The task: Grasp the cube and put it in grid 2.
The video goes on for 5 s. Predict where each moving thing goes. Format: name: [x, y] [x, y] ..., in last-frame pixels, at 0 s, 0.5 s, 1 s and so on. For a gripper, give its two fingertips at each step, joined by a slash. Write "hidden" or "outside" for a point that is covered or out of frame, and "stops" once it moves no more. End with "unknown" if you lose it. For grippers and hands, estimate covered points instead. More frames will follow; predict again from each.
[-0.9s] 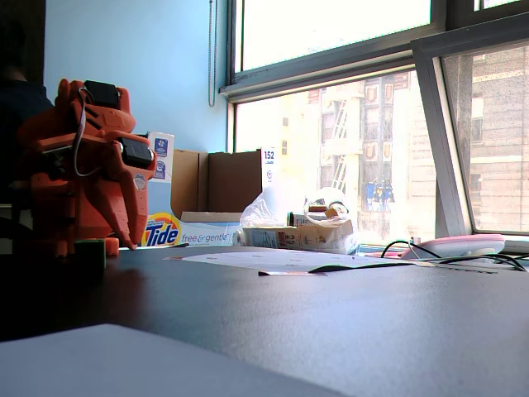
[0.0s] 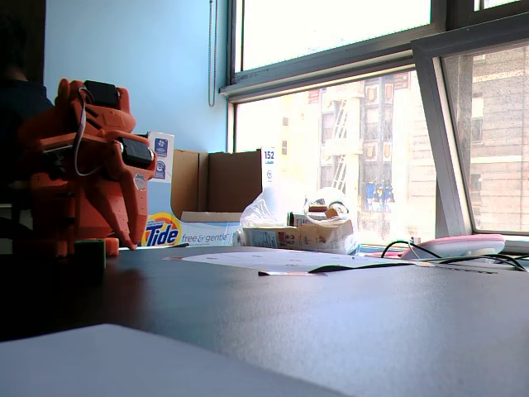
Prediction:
green cube: [90, 255] [90, 255] [90, 255] [90, 255] [90, 255] [90, 255] [91, 254] [174, 197] [261, 136] [322, 169] [316, 207]
orange robot gripper: [132, 249]/[136, 245] [132, 245]/[140, 237] [131, 241]/[144, 230] [110, 224]/[128, 213] [96, 233]/[107, 227] [89, 252]/[91, 251] [88, 261]/[88, 261] [164, 203]/[179, 201] [246, 141]/[275, 137] [307, 175]/[336, 172] [301, 211]/[330, 213]

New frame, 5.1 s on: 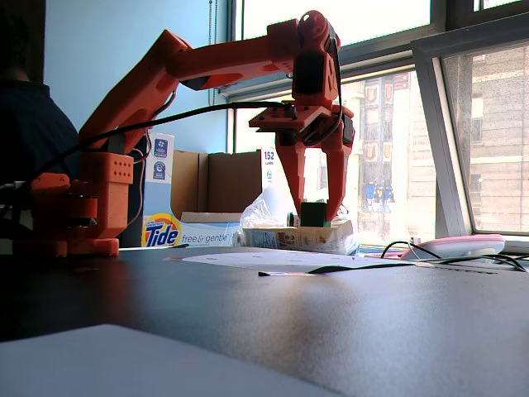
green cube: [315, 215] [320, 242] [322, 252] stops
orange robot gripper: [300, 218]/[329, 221] [306, 246]/[334, 248] [305, 253]/[342, 257] [296, 245]/[360, 251] [276, 96]/[336, 58] [133, 127]/[184, 88] [130, 183]/[159, 159] [127, 238]/[135, 230] [126, 250]/[130, 246] stops

